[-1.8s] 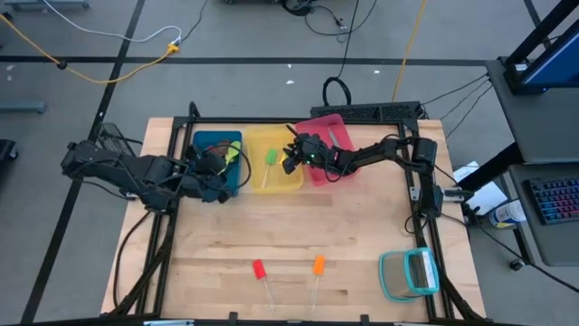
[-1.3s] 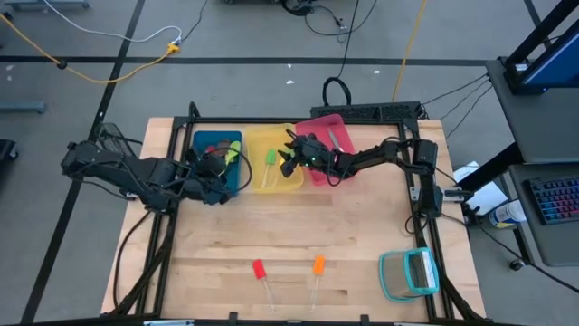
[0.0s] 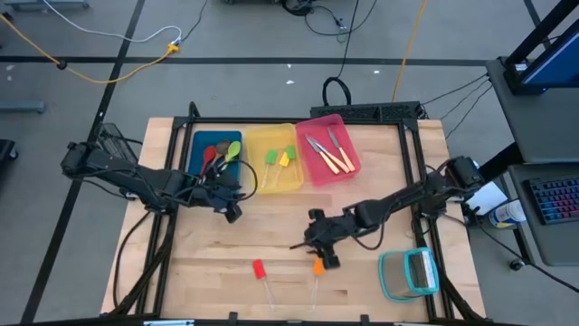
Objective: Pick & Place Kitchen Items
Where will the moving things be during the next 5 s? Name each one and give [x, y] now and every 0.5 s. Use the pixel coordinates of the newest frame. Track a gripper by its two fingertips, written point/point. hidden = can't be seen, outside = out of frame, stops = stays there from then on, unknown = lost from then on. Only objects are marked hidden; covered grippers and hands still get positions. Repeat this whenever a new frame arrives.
orange spatula with clear handle: [317, 280] [317, 280] [317, 280] [317, 280] [316, 279] [314, 278] [311, 276] [306, 273] [301, 270] stops
robot's right gripper: [306, 253]/[304, 242] [321, 265]/[315, 254] [323, 249]/[319, 239] [323, 266]/[317, 256] [322, 275]/[313, 265] [317, 263]/[310, 253] [318, 257]/[313, 252] [314, 254]/[314, 254] [308, 250]/[308, 250] [309, 257]/[306, 251] [306, 269]/[296, 256]

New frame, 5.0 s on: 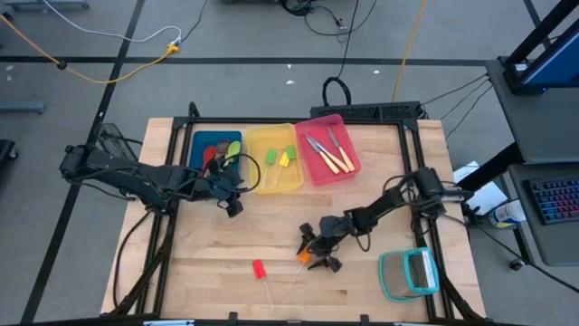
orange spatula with clear handle: [298, 268] [297, 266] [296, 265] [289, 241] [280, 183] [277, 153] [276, 159] [277, 161] [279, 164] stops
robot's left gripper: [245, 181]/[248, 188] [245, 184]/[248, 191] [245, 183]/[248, 191] [245, 183]/[248, 191] [245, 181]/[248, 189] [246, 180]/[249, 187] [249, 180]/[251, 187] [249, 180]/[251, 187] [249, 180]/[252, 187] [254, 216]/[254, 224] [254, 244]/[251, 252]
robot's right gripper: [306, 269]/[296, 256] [308, 261]/[300, 250] [304, 259]/[303, 257] [295, 238]/[294, 236] [288, 186]/[288, 185] [288, 152]/[288, 151] [282, 162]/[283, 161] [282, 162]/[284, 159] [278, 159]/[281, 154] [272, 177]/[275, 166] [272, 208]/[273, 196]

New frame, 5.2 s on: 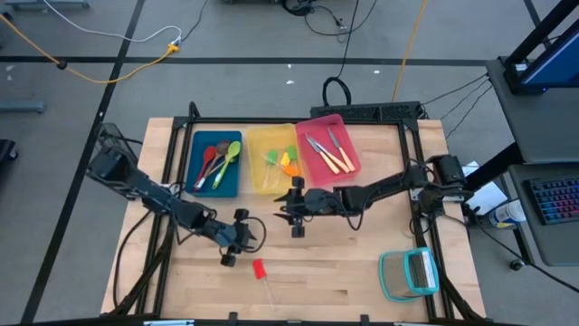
red spatula with clear handle: [264, 283] [265, 283] [265, 283] [266, 282] [268, 281] [271, 279] [275, 276] [278, 273] stops
robot's left gripper: [257, 241]/[254, 249] [261, 259]/[257, 266] [265, 266]/[258, 278] [263, 266]/[256, 277] [264, 263]/[257, 275] [264, 264]/[257, 274] [263, 264]/[261, 267] [263, 266]/[263, 267] [272, 266]/[267, 277] stops
robot's right gripper: [274, 214]/[274, 202] [275, 213]/[275, 202] [276, 211]/[277, 201] [276, 211]/[276, 200] [276, 211]/[276, 200] [276, 211]/[276, 200] [276, 211]/[276, 200] [271, 209]/[272, 197] [272, 201]/[273, 190] [276, 206]/[277, 195] [276, 206]/[277, 195]

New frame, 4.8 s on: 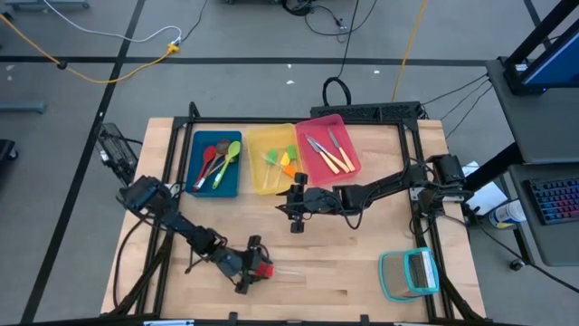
red spatula with clear handle: [279, 271] [280, 269] [280, 268] [280, 273] [280, 274] [281, 272] [283, 269] [290, 258] [290, 253] stops
robot's left gripper: [272, 265]/[268, 279] [267, 264]/[265, 273] [266, 266]/[266, 269] [267, 271]/[266, 277] [264, 270]/[262, 281] [263, 269]/[262, 276] [269, 262]/[268, 267] [276, 250]/[276, 254] stops
robot's right gripper: [275, 206]/[277, 195] [276, 206]/[278, 195] [288, 195]/[290, 184] [292, 200]/[294, 189] [302, 235]/[299, 224] [301, 258]/[297, 247] [305, 274]/[301, 262] [304, 269]/[302, 258] [301, 259]/[300, 252] [301, 256]/[301, 256] [299, 252]/[299, 252]

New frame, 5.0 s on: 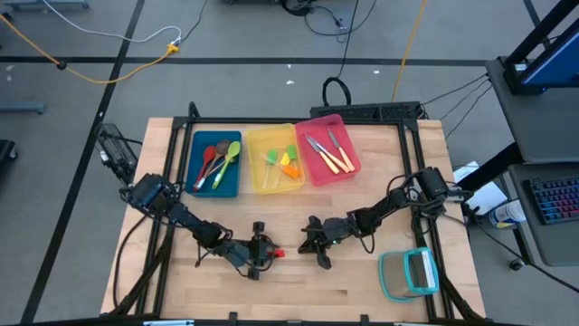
red spatula with clear handle: [290, 253] [289, 231] [281, 175] [275, 158] [282, 156] stops
robot's left gripper: [278, 247]/[277, 256] [277, 224]/[275, 239] [258, 186]/[262, 203] [241, 160]/[249, 176] [238, 159]/[247, 174] [238, 165]/[247, 181] [218, 166]/[223, 183] [226, 186]/[224, 206] [230, 182]/[229, 200] [229, 178]/[230, 196] [225, 181]/[226, 199]
robot's right gripper: [299, 252]/[299, 252] [297, 234]/[297, 233] [292, 182]/[292, 182] [279, 160]/[280, 160] [282, 155]/[283, 154] [278, 159]/[281, 155] [295, 169]/[296, 165] [338, 170]/[338, 169] [354, 174]/[354, 174] [362, 178]/[362, 178] [363, 181]/[363, 181]

